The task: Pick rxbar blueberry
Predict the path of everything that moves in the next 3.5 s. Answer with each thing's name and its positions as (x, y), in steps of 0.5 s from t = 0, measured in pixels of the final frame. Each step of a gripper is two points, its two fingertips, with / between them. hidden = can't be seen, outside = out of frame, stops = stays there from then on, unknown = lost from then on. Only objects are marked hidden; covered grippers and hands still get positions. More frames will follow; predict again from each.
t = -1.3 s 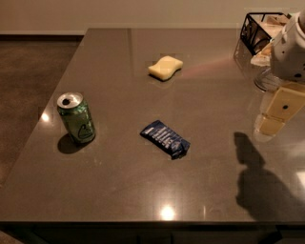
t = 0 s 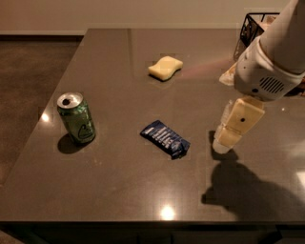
blue rxbar snack bar: (165, 139) (165, 139) (165, 139) (165, 139) (166, 141) (166, 143) (167, 131) (168, 111)
robot gripper: (220, 150)/(218, 133) (193, 159)/(195, 137) (166, 168)/(172, 142) (157, 166)/(167, 137) (155, 161)/(164, 138) (158, 154)/(162, 143) (160, 133)/(163, 127) (164, 105)/(166, 100)

